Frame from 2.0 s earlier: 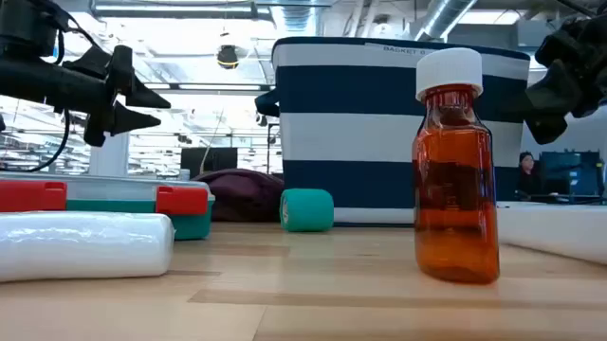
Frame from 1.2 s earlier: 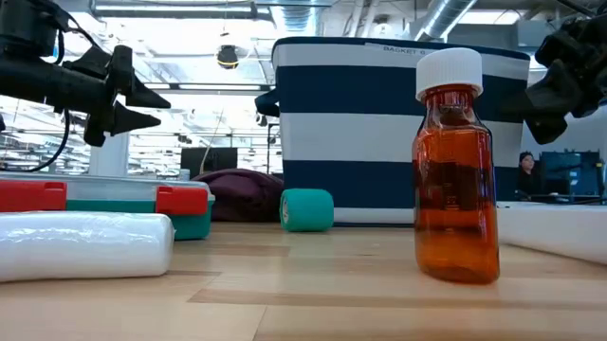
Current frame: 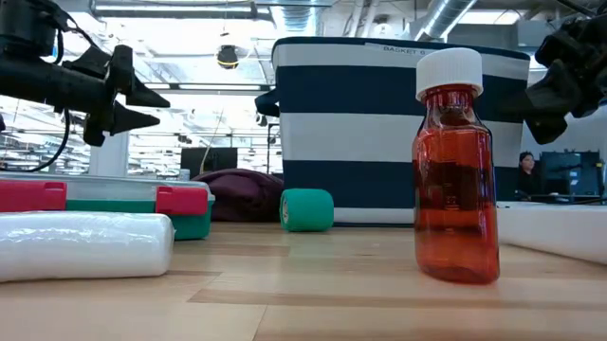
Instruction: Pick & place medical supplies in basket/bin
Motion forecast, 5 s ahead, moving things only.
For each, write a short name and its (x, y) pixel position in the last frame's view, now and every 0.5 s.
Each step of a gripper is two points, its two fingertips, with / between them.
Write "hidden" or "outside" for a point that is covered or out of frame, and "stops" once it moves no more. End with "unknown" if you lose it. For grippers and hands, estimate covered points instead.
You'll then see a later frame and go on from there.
robot's left gripper: (161, 120)/(170, 105) outside outside outside outside outside outside outside outside outside outside
robot's right gripper: (492, 130)/(492, 130) (492, 130)/(492, 130) (487, 26)/(487, 26) outside outside outside outside outside (240, 74)/(245, 86) (308, 223)/(302, 203) (305, 235)/(302, 216)

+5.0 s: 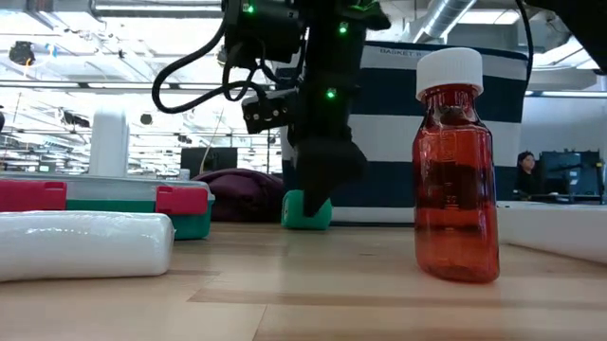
green bandage roll: (306, 209) (310, 203) (266, 2) (341, 19) hidden hidden hidden hidden hidden hidden hidden
robot's left gripper: outside outside outside outside outside outside outside (27, 15)/outside outside outside outside
robot's right gripper: (305, 235)/(302, 216) (298, 209)/(298, 205) outside/(272, 1) (345, 26)/(349, 26) (337, 125)/(342, 126) (341, 162)/(347, 163) (341, 34)/(350, 44) outside (334, 9)/(337, 20) (338, 25)/(341, 34) (339, 24)/(341, 33)

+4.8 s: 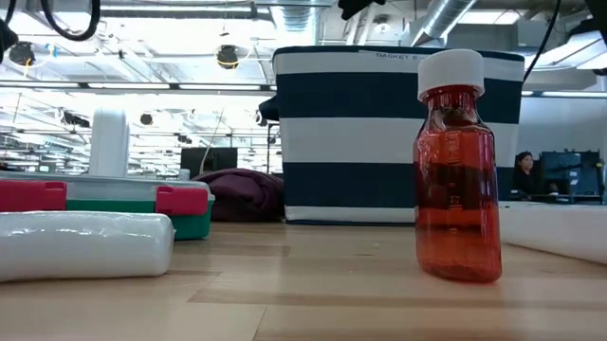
robot's left gripper: outside outside outside outside outside (349, 62)/(352, 58) (358, 110)/(362, 105) (355, 111)/(366, 100) (371, 46)/(379, 27) outside outside
robot's right gripper: (339, 24)/(342, 33) (339, 24)/(342, 33) (340, 24)/(343, 33) (338, 22)/(340, 30) (360, 13)/(360, 21) outside outside outside outside outside outside

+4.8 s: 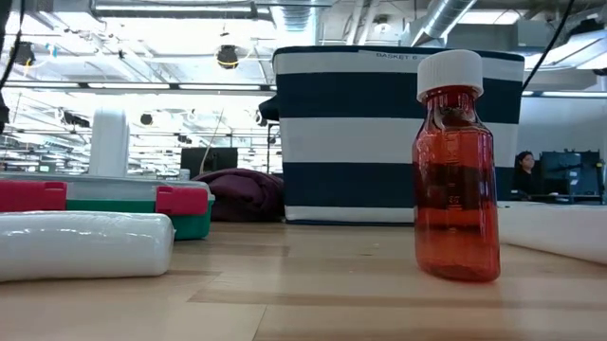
amber medicine bottle with white cap: (455, 168) (455, 168) (455, 168) (455, 168) (455, 168) (455, 168) (458, 163) (442, 121) (303, 2) hidden hidden
robot's right gripper: outside outside outside/(412, 3) (472, 49)/(417, 86) (453, 50)/(401, 89) (471, 118)/(414, 138) (457, 119)/(420, 133) (458, 53)/(428, 79) outside (371, 46)/(378, 49) (361, 131)/(369, 131)

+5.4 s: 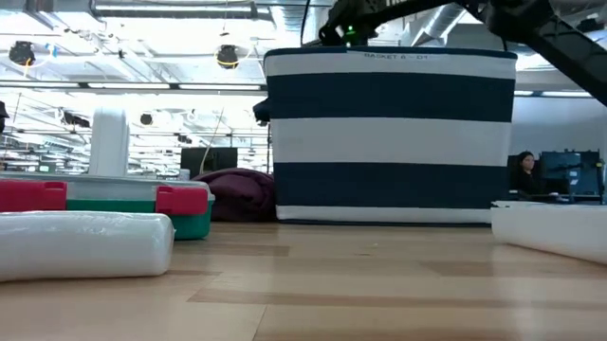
white wrapped gauze roll: (80, 246) (80, 246) (80, 246) (80, 246) (80, 246) (81, 245) (87, 242) (93, 238) hidden hidden hidden
robot's right gripper: (360, 162)/(366, 158) (358, 63)/(366, 65) outside outside (119, 25)/(151, 82) (56, 154)/(107, 177) (88, 271)/(129, 260) (134, 291)/(142, 288) (249, 84)/(251, 89) (343, 33)/(346, 33) (343, 130)/(346, 130)

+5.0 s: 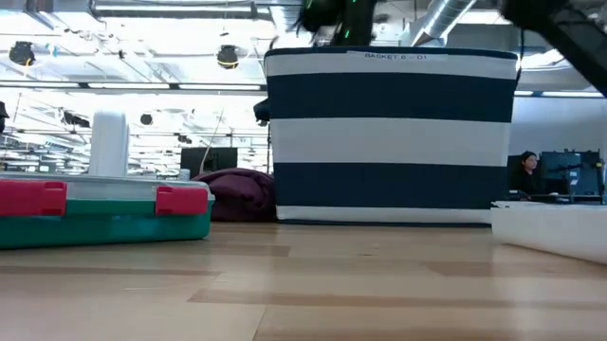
robot's left gripper: outside outside outside outside outside outside outside (110, 76)/(104, 67) (119, 49)/(125, 41) (182, 66)/(190, 40) (123, 139)/(139, 107)
robot's right gripper: (343, 130)/(346, 130) (341, 165)/(346, 164) (343, 88)/(350, 91) outside outside outside outside outside outside outside outside

